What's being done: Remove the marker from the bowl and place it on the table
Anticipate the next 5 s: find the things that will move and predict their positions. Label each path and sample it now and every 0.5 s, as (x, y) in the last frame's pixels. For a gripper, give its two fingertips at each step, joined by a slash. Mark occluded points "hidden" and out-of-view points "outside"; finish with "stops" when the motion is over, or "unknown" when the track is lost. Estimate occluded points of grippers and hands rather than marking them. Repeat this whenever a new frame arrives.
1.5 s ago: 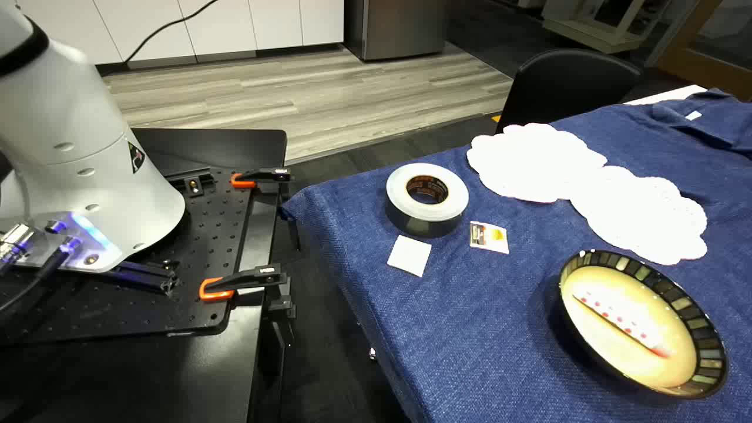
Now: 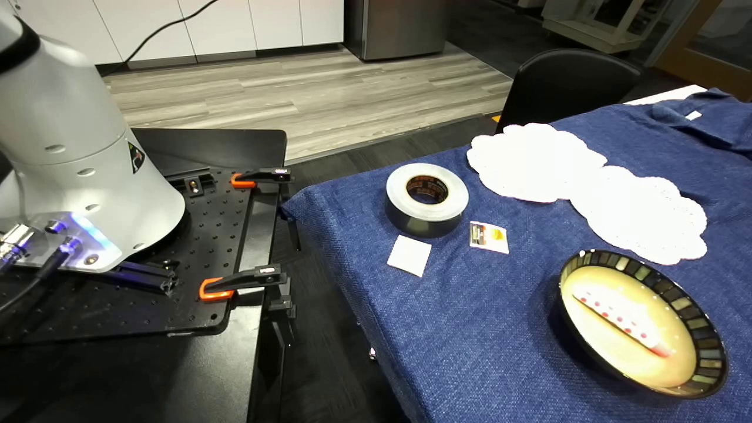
gripper: outside outside (692, 85)/(724, 61) (684, 114)/(717, 87) (683, 157)/(715, 129) (688, 208)/(725, 177) (678, 258)/(713, 225) (662, 301)/(691, 267) (641, 319)/(667, 286) (629, 329)/(649, 301) (622, 338)/(638, 315)

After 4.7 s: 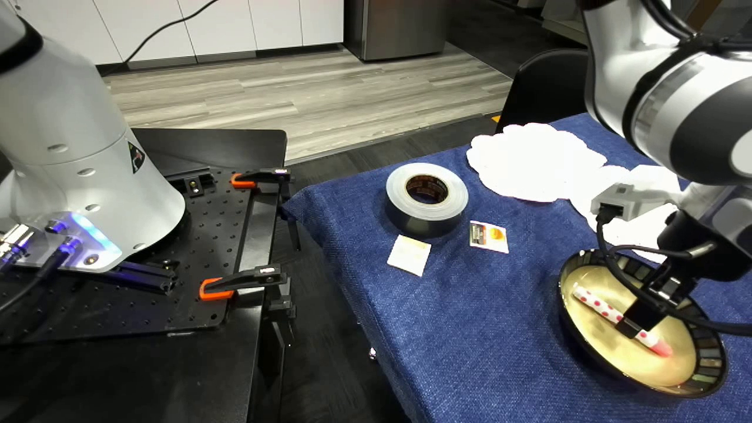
white marker with pink dots: (620, 322) (620, 323) (628, 323) (656, 301) (669, 219) (679, 143) (637, 156) (595, 169) (564, 192) (542, 216) (542, 216)
gripper: (625, 331)/(643, 307) (621, 339)/(635, 320) (625, 332)/(630, 325) (671, 314)/(675, 306) (716, 220)/(718, 213) (686, 141)/(689, 135) (627, 123)/(634, 118) (593, 160)/(600, 157) (569, 190)/(575, 187) (559, 198)/(574, 192) (586, 176)/(615, 165)

